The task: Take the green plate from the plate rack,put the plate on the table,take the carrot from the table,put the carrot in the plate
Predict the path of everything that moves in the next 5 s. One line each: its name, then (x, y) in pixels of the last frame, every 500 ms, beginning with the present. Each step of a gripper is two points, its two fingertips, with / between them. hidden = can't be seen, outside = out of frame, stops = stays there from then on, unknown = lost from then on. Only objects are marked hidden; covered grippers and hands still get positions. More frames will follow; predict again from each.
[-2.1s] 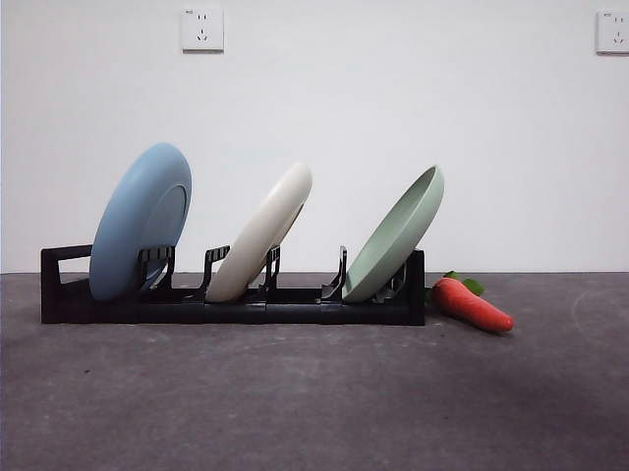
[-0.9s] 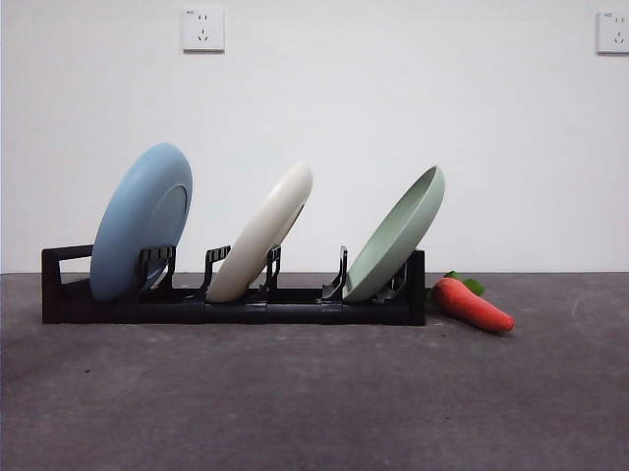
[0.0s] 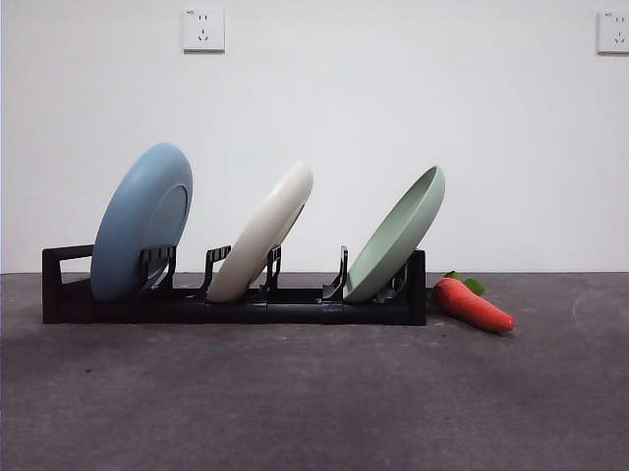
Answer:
green plate: (395, 235) (395, 235) (395, 235) (395, 235) (396, 235) (403, 221) (411, 158) (344, 141) (257, 220) (258, 331) (275, 359)
black plate rack: (233, 292) (233, 292) (233, 292) (233, 292) (234, 292) (240, 293) (248, 293) stops
blue plate: (141, 222) (141, 222) (141, 222) (141, 222) (141, 222) (147, 222) (154, 222) stops
white plate: (260, 233) (260, 233) (260, 233) (260, 233) (261, 233) (267, 233) (274, 233) stops
left gripper: outside (301, 24)/(373, 3) (379, 141)/(452, 124) (394, 204)/(467, 199) (425, 198)/(446, 200) (426, 183)/(445, 189) (435, 106)/(452, 111) (383, 101)/(397, 109) (316, 214)/(328, 225) (312, 351)/(323, 363) (313, 347)/(359, 392)
right gripper: outside outside outside outside outside outside outside outside outside (597, 36)/(627, 72) (554, 82)/(623, 119)

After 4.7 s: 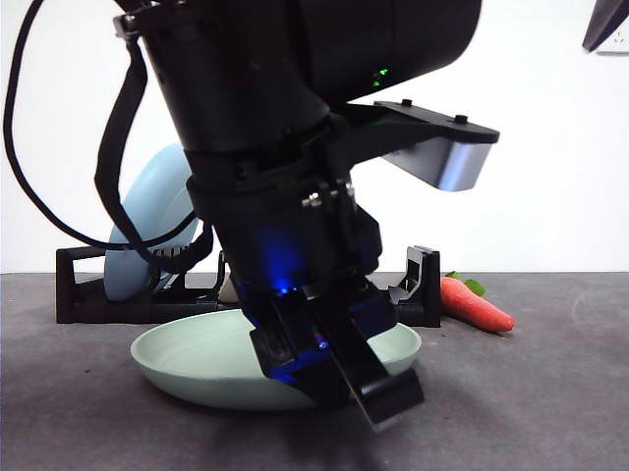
orange carrot with green leaves: (469, 302) (469, 302) (469, 302) (469, 302) (471, 300) (491, 226) (397, 220) (293, 291) (263, 344) stops
left gripper: (323, 394)/(336, 407) (305, 307)/(377, 380) outside outside outside outside outside outside outside outside outside
right gripper: (585, 51)/(627, 88) (526, 111)/(617, 148) (462, 247)/(535, 265) (451, 288)/(507, 293) (455, 309)/(491, 305) (481, 238)/(505, 229) (387, 233)/(415, 218) (282, 313)/(317, 294) (265, 268)/(338, 279) (378, 77)/(476, 113) outside

